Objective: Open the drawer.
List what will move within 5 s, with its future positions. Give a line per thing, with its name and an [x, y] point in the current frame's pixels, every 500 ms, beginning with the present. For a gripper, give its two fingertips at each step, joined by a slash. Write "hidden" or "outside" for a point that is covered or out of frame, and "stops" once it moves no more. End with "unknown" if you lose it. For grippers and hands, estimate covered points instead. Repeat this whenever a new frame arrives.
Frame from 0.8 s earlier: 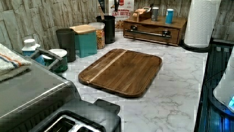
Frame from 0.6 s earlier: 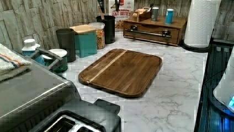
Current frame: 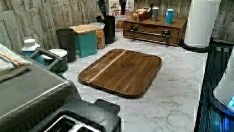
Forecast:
robot gripper: [105, 18]/[123, 15] [113, 19]/[126, 18] [121, 19]/[132, 18] [130, 20]/[138, 18] [135, 22]/[142, 19] [137, 27]/[143, 23] [139, 32]/[144, 27] [142, 36]/[147, 30] [141, 35]/[146, 30] [142, 40]/[147, 34] [143, 44]/[147, 37]

